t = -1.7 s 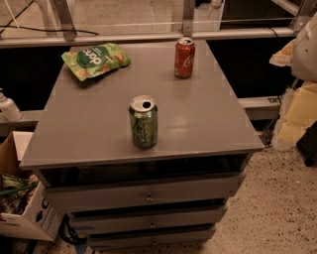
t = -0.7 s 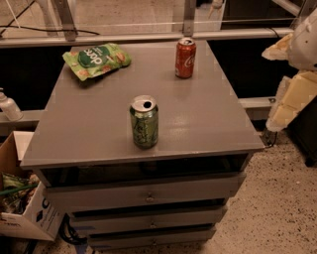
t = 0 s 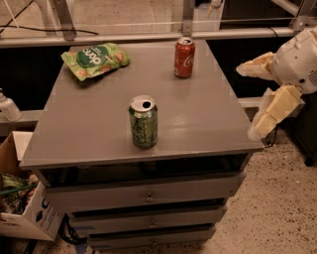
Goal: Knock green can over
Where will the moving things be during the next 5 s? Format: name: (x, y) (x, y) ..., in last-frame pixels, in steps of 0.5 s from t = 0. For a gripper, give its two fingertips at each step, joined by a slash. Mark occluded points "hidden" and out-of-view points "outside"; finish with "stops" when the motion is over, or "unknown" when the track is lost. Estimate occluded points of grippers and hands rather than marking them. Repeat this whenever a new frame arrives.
green can: (144, 122) (144, 122) (144, 122) (144, 122) (144, 122) (144, 122) (144, 122) (144, 122) (144, 122) (145, 121) (146, 114)
robot gripper: (252, 137)/(237, 69) (245, 136)/(225, 69) (233, 143)/(215, 74) (218, 153)/(207, 82) (196, 162)/(191, 91) (173, 162)/(171, 95) (155, 161)/(156, 98) (141, 158)/(144, 99) (129, 150)/(136, 104) (129, 138)/(134, 112) (130, 128)/(134, 109)

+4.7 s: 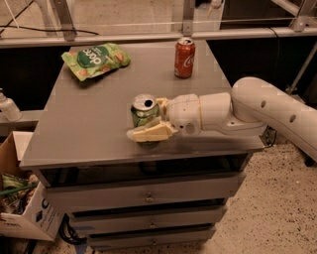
green can: (146, 121) (147, 111) (147, 102) (147, 93) (149, 89) (147, 88) (144, 92) (144, 98) (144, 102) stops
robot gripper: (129, 134)/(134, 115) (130, 125)/(134, 106) (131, 116)/(134, 97) (131, 108)/(133, 90) (134, 105)/(135, 88) (136, 106)/(135, 89) (134, 110)/(133, 92) (137, 118)/(134, 98) (139, 121)/(136, 100) (139, 122)/(138, 101) (140, 122)/(139, 101)

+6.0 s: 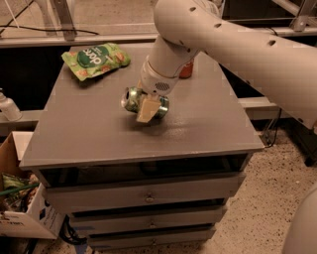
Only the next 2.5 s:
green can: (145, 103) (138, 106) stops
robot gripper: (142, 121)/(140, 100) (145, 129)/(137, 85) (147, 132)/(140, 78) (150, 131)/(147, 77) (157, 133)/(161, 77) (167, 133)/(176, 78)

